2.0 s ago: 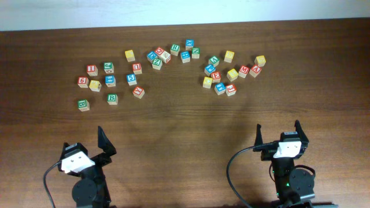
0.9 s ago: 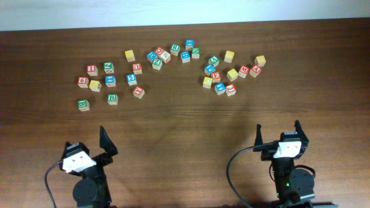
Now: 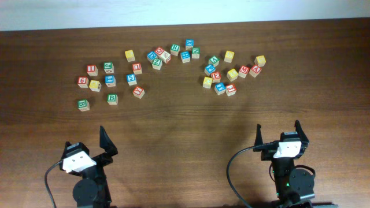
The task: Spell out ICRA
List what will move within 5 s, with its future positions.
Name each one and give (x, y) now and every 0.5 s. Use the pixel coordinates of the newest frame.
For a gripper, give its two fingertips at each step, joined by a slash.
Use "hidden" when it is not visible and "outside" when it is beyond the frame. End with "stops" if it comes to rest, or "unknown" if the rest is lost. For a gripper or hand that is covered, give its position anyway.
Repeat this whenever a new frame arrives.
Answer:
robot's left gripper: (70, 142)/(99, 129) (70, 142)/(99, 129) (70, 142)/(99, 129) (70, 142)/(99, 129) (70, 142)/(99, 129) (70, 142)/(99, 129) (77, 130)/(109, 124) (73, 128)/(109, 125) (34, 135)/(91, 138) (29, 126)/(88, 130) (73, 131)/(73, 131)

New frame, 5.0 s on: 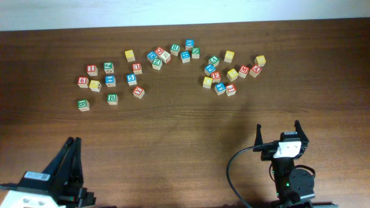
robot's left gripper: (73, 131)/(73, 131) (77, 133)/(77, 133) (67, 45)/(67, 45) (76, 33)/(76, 33) (94, 55)/(97, 54) (113, 71)/(113, 71) (109, 74)/(110, 74) (95, 76)/(95, 76) (98, 74)/(98, 74) (103, 77)/(110, 75) (92, 80)/(95, 79)

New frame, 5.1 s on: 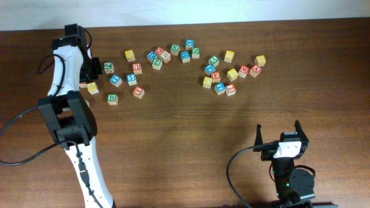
robot's left gripper: (92, 80)/(95, 79) (83, 83)/(89, 82) (89, 84)/(89, 84) (97, 80)/(97, 80) (110, 70)/(110, 70) (104, 61)/(105, 61) (92, 56)/(106, 53) (78, 64)/(92, 62) (83, 70)/(96, 68) (89, 70)/(96, 69) (89, 69)/(94, 68)

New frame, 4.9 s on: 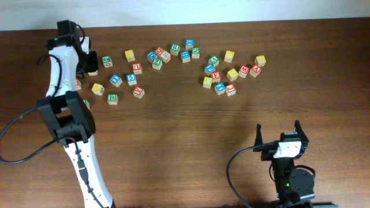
red letter I block: (92, 70) (79, 61) (91, 80) (120, 105) (141, 122) (141, 128) (139, 131) stops
robot's left gripper: (90, 69)/(95, 69) (77, 61)/(83, 60) (90, 77)/(95, 76) (120, 103)/(124, 103) (139, 126)/(143, 126) (136, 127)/(140, 126) (131, 132)/(144, 131) (135, 131)/(141, 131) (136, 132)/(145, 132) stops

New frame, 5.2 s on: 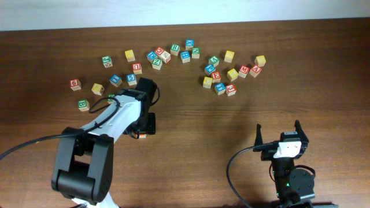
robot's left gripper: (133, 132)/(150, 132) (133, 112)/(153, 111) (119, 101)/(131, 100) (109, 101)/(136, 96) (124, 89)/(124, 89) (124, 89)/(124, 89) (108, 92)/(108, 92) (82, 104)/(82, 104) (69, 114)/(70, 113) stops

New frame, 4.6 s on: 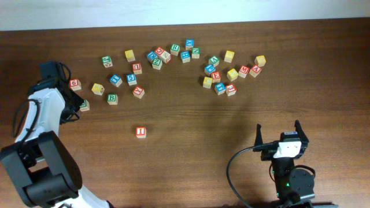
robot's left gripper: (68, 116)/(70, 113) (68, 115)/(70, 114) (61, 122)/(77, 107) (59, 125)/(79, 104) stops
robot's right gripper: (259, 125)/(291, 123) (259, 125)/(291, 123) (259, 125)/(291, 123) (259, 125)/(291, 123) (259, 125)/(291, 123) (262, 124)/(295, 121) (252, 122)/(284, 112) (258, 65)/(295, 58) (228, 53)/(257, 50) (225, 70)/(225, 70) (200, 72)/(202, 72)

